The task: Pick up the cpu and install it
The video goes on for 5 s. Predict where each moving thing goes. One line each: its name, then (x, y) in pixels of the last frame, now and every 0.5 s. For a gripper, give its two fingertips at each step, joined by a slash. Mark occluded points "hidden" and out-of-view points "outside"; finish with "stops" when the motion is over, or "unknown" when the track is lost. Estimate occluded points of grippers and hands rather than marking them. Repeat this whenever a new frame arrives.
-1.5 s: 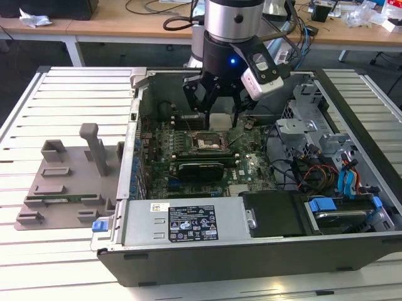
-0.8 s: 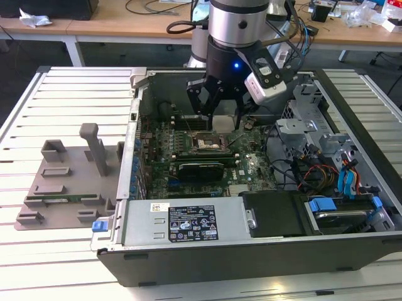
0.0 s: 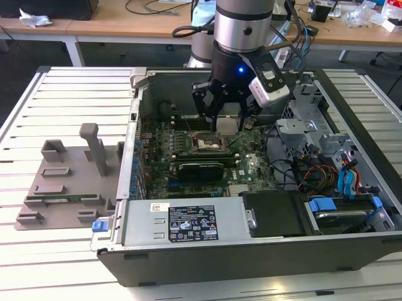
square silver CPU: (227, 127) (226, 124) (225, 122) (224, 119) stops
gripper: (237, 129)/(215, 130) (237, 126)/(215, 127) (235, 121)/(214, 122) stops

